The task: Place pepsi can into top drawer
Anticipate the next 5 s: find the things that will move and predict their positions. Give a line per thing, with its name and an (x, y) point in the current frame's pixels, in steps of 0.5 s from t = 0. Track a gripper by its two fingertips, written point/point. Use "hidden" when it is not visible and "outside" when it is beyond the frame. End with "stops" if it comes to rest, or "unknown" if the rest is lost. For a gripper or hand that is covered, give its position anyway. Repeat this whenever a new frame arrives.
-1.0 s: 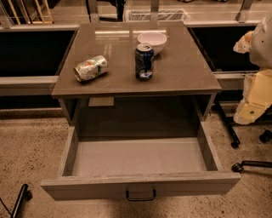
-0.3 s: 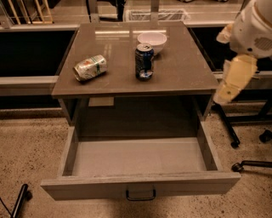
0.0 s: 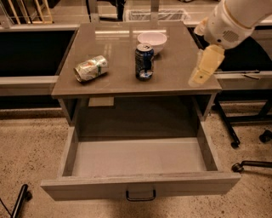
blue Pepsi can: (144, 62) (144, 62) (144, 62) (144, 62) (144, 62) (144, 62) (144, 62) (144, 62) (144, 62) (133, 65) (122, 68)
white robot gripper with yellow fingers: (193, 84)/(195, 32) (172, 78)/(178, 31) (161, 72)/(171, 29) (149, 66)/(164, 27) (144, 65)/(161, 30) (140, 68)/(157, 35) (139, 65)/(152, 40) (139, 61)/(145, 44) (139, 59)/(143, 46) (130, 64)/(132, 47) (121, 69)/(121, 49)

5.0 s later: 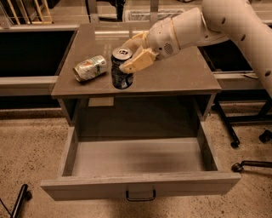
blue Pepsi can: (122, 68) (131, 79) (140, 90) (148, 103) (153, 121) (152, 123) (151, 127) (152, 129) (151, 134) (151, 138) (151, 138)
white robot gripper with yellow fingers: (121, 69)/(121, 49) (128, 80)/(129, 60) (136, 92)/(137, 72) (143, 105)/(145, 86) (149, 123)/(152, 106) (148, 126)/(151, 108) (147, 130)/(150, 112) (149, 132)/(152, 114) (148, 137)/(151, 119) (148, 141)/(151, 124) (148, 142)/(151, 124)

